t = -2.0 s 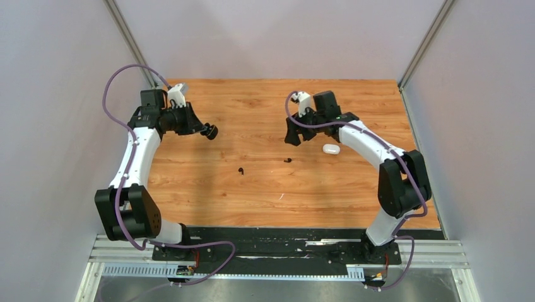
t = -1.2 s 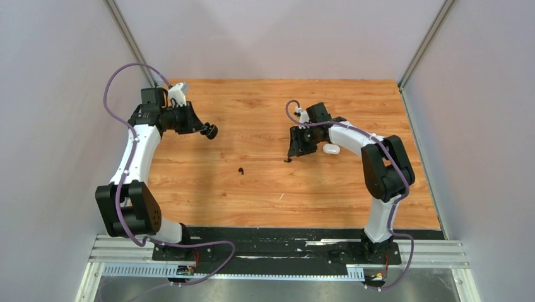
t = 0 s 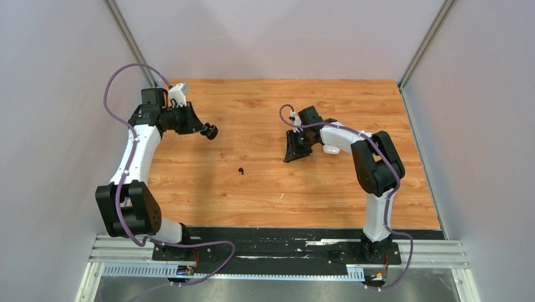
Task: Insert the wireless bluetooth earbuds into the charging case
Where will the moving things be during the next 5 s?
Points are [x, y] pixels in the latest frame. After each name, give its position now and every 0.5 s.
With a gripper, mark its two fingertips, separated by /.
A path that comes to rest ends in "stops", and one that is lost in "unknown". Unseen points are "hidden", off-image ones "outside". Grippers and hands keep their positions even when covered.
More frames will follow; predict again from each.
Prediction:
black charging case: [210, 131] [210, 132] [210, 132] [210, 133] [218, 136] [242, 146] stops
black earbud: [288, 160] [287, 160] [287, 160] [287, 160] [287, 154] hidden hidden hidden [293, 184] stops
robot's left gripper: [203, 128]/[205, 128] [203, 128]/[205, 128] [204, 129]/[205, 129] [204, 129]/[205, 129] [213, 133]/[214, 133] [240, 142]/[241, 142] [238, 141]/[239, 141] stops
robot's right gripper: [286, 160]/[291, 159] [284, 160]/[290, 159] [285, 160]/[290, 159] [286, 161]/[289, 160] [288, 152]/[289, 151] [284, 142]/[284, 141] [300, 178]/[299, 177] [297, 184]/[294, 180] [295, 174]/[292, 166] [287, 178]/[288, 173] [287, 187]/[288, 181]

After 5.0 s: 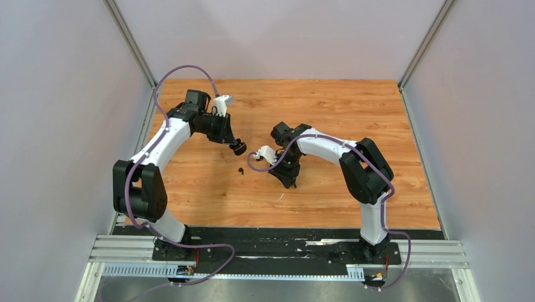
black charging case: [238, 147] [238, 147] [238, 147] [238, 147] [236, 148] [228, 147] [217, 141] [214, 139] [214, 138] [215, 139] [220, 139]
robot's left gripper: [235, 142]/[236, 143] [234, 142]/[236, 143] [234, 142]/[236, 143] [234, 142]/[236, 143] [234, 144]/[235, 144] [224, 142]/[225, 142] [212, 136]/[214, 136] [208, 133]/[209, 134] [208, 133]/[209, 134] [208, 134]/[209, 134] [213, 136]/[214, 137]
robot's right gripper: [287, 187]/[289, 181] [291, 186]/[292, 181] [292, 186]/[294, 181] [293, 185]/[294, 183] [293, 185]/[295, 181] [276, 167]/[278, 160] [248, 161]/[248, 155] [242, 165]/[241, 160] [241, 171]/[240, 166] [240, 172]/[240, 168] [248, 160]/[248, 159]

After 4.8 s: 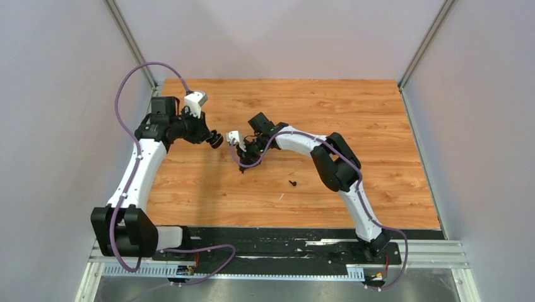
black charging case: [215, 139] [230, 138] [242, 139] [246, 144] [247, 150] [247, 153] stops
black earbud: [242, 170] [250, 145] [255, 128] hidden hidden hidden hidden hidden hidden hidden hidden
robot's left gripper: [209, 134]/[211, 135] [227, 133]/[228, 134] [239, 131]/[240, 132] [244, 137]/[245, 138] [245, 141]/[246, 142] [247, 145]/[247, 147] [247, 147]/[247, 148] stops
robot's right gripper: [241, 168]/[241, 167] [256, 125]/[255, 124] [254, 131]/[254, 129] [250, 137]/[250, 136] [251, 146]/[251, 145] [253, 147]/[253, 146] [254, 149]/[253, 148] [253, 149]/[252, 147] [253, 151]/[253, 150] [254, 152]/[253, 151] [255, 155]/[254, 154]

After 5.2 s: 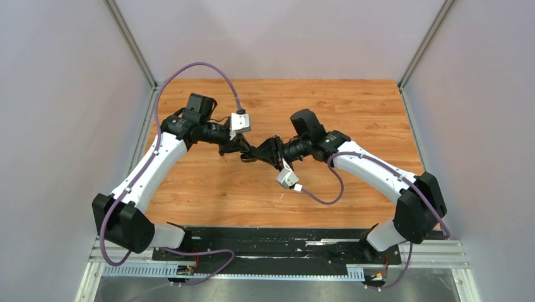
black earbud: hidden hidden [293, 183] [293, 183] [293, 183] [293, 183] hidden hidden hidden hidden [283, 175]
robot's right gripper: [255, 156]/[252, 153] [255, 154]/[250, 149] [256, 154]/[249, 146] [258, 156]/[250, 144] [256, 154]/[249, 138] [279, 165]/[277, 152] [296, 185]/[294, 178] [296, 185]/[292, 178] [296, 186]/[293, 182] [291, 187]/[291, 186] [286, 175]/[286, 174]

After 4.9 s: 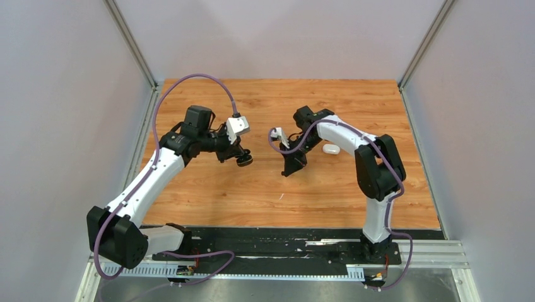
black charging case: [244, 159] [244, 159] [242, 161] [241, 158] [237, 152] [236, 153] [234, 153] [233, 154] [231, 154] stops
black earbud: [247, 153] [247, 153] [244, 155] [243, 152] [238, 146] [237, 147] [235, 147] [234, 148] [232, 148] [229, 147] [227, 146]
robot's left gripper: [243, 151]/[244, 153] [243, 152]/[244, 153] [241, 154]/[242, 155] [240, 151]/[241, 152] [235, 145]/[236, 146] [233, 145]/[234, 147] [231, 146]/[232, 147] [231, 146]/[231, 147] [228, 149]/[229, 150] [226, 148]/[227, 149] [223, 145]/[224, 146]
robot's right gripper: [286, 175]/[286, 174] [285, 176]/[285, 176] [286, 174]/[287, 175] [292, 165]/[293, 165] [292, 164]/[298, 165] [281, 170]/[288, 173] [277, 170]/[284, 172] [277, 175]/[284, 177] [279, 175]/[282, 175] [281, 170]/[282, 168] [296, 174]/[296, 168]

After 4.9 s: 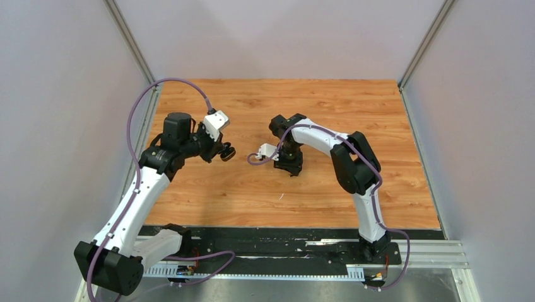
black charging case: [227, 152] [228, 151] [228, 151] [228, 151] [227, 150] [231, 149] [235, 147] [239, 145] [244, 144] [256, 146] [261, 146]
black earbud: [293, 174] [293, 174] [293, 174] [293, 174] [293, 174] [288, 162] [283, 149] [278, 137] [274, 124] [268, 132] hidden
black earbud: [227, 146] [228, 145] [228, 145] [228, 145] [227, 144] [231, 143] [236, 141] [241, 139] [246, 138] [258, 140] [264, 140]
robot's left gripper: [223, 145]/[224, 146] [224, 144]/[225, 145] [224, 144]/[226, 145] [224, 144]/[225, 145] [223, 143]/[224, 144] [223, 143]/[224, 144] [223, 144]/[224, 145] [225, 144]/[227, 145] [241, 138]/[242, 139] [254, 135]/[255, 136] [262, 138]/[263, 139]
robot's right gripper: [296, 175]/[296, 170] [289, 160]/[293, 154] [294, 169]/[299, 167] [291, 172]/[297, 170] [292, 175]/[297, 174] [292, 175]/[297, 174] [292, 174]/[297, 173] [293, 165]/[294, 164] [277, 120]/[277, 119] [262, 139]/[262, 138] [267, 145]/[267, 144]

